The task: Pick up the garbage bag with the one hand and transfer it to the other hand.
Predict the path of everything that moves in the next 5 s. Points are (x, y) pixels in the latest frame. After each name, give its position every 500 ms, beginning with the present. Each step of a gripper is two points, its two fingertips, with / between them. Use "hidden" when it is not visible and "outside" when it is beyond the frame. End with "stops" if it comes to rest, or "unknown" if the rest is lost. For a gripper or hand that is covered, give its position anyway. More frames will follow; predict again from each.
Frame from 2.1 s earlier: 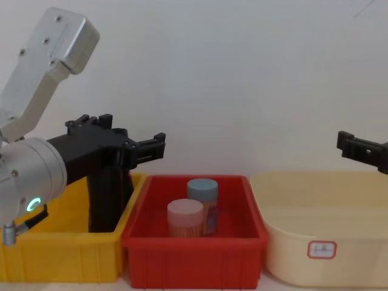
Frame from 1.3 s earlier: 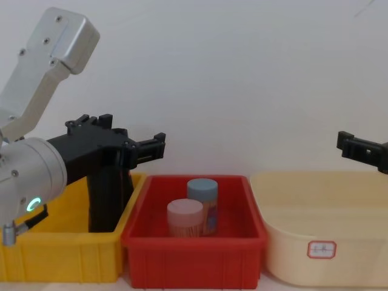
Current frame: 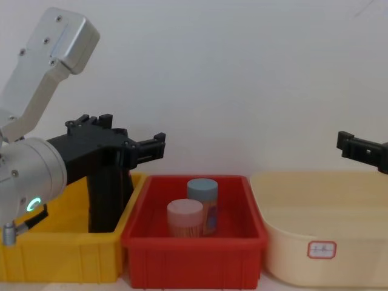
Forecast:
black garbage bag roll: (105, 196) (105, 196) (105, 196) (105, 196) (105, 196) (105, 196) (105, 196) (105, 196) (105, 196) (107, 188) (108, 170)
robot's left gripper: (111, 119)/(161, 140) (111, 119)/(161, 140) (101, 122)/(151, 143) (62, 132)/(112, 153) (44, 141)/(92, 158) (51, 152)/(97, 167) (65, 159)/(108, 172) (87, 163)/(128, 176) (98, 168)/(135, 179) (108, 171)/(129, 177) (111, 165)/(128, 171)

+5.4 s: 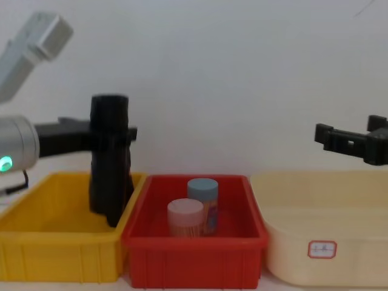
black garbage bag roll: (109, 155) (126, 128) (143, 102) (168, 90) (198, 87) (225, 84) (240, 89) (249, 96) (255, 96) (259, 95) (265, 90)
robot's left gripper: (117, 123)/(133, 129) (129, 67)/(144, 72) (154, 62)/(167, 64) (186, 60)/(198, 60) (218, 56)/(231, 55) (244, 54)/(257, 51) (261, 59)/(275, 55) (270, 64)/(284, 60) (279, 64)/(293, 59) (282, 63)/(297, 59) (280, 65)/(305, 57)
robot's right gripper: (315, 129)/(365, 119) (294, 119)/(336, 107) (276, 113)/(308, 101) (260, 115)/(286, 104) (254, 125)/(282, 113) (244, 129)/(273, 115) (225, 126)/(253, 112) (220, 126)/(248, 114) (215, 134)/(244, 123) (218, 135)/(235, 129) (225, 128)/(240, 124)

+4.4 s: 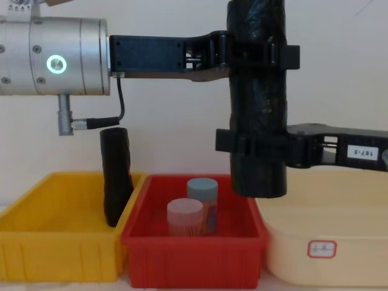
black garbage bag roll: (258, 95) (261, 93) (282, 78) (305, 78) (327, 79) (348, 82) (343, 171) (345, 201) stops
robot's left gripper: (281, 64)/(296, 59) (281, 64)/(302, 58) (266, 64)/(304, 50) (227, 46)/(262, 24) (176, 40)/(210, 18) (135, 79)/(172, 67) (108, 133)/(149, 130) (98, 152)/(139, 153) (95, 158)/(136, 159) stops
robot's right gripper: (217, 135)/(237, 128) (223, 131)/(238, 127) (243, 115)/(259, 112) (267, 112)/(283, 110) (296, 108)/(315, 105) (317, 109)/(337, 106) (322, 120)/(349, 116) (317, 126)/(359, 120) (315, 123)/(357, 116) (282, 89)/(323, 82) (230, 98)/(269, 89)

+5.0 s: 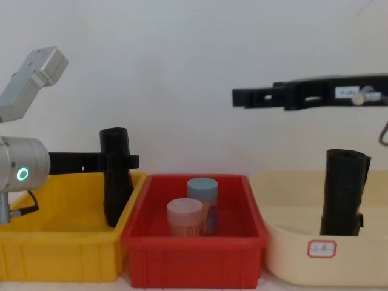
pink-lidded toothpick jar: (185, 226) (185, 226) (185, 226) (185, 226) (185, 226) (185, 226) (184, 226) (182, 224) (184, 201) (204, 138) (244, 103)
robot's right gripper: (230, 98)/(269, 89) (200, 154)/(237, 140) (187, 182)/(220, 160) (180, 192)/(212, 169) (175, 201)/(206, 177) (167, 212)/(198, 188) (158, 222)/(189, 197) (160, 220)/(181, 204) (162, 196)/(183, 181) (186, 107)/(208, 97) (230, 73)/(252, 66)

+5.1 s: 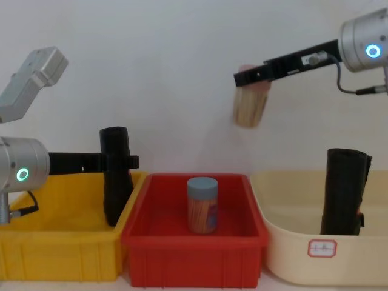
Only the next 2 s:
pink-lidded toothpick jar: (252, 96) (269, 127) (345, 210) (356, 217) (368, 223)
robot's right gripper: (235, 78)/(257, 71) (253, 111)/(274, 104) (255, 121)/(284, 111) (252, 112)/(283, 102) (240, 75)/(277, 69)

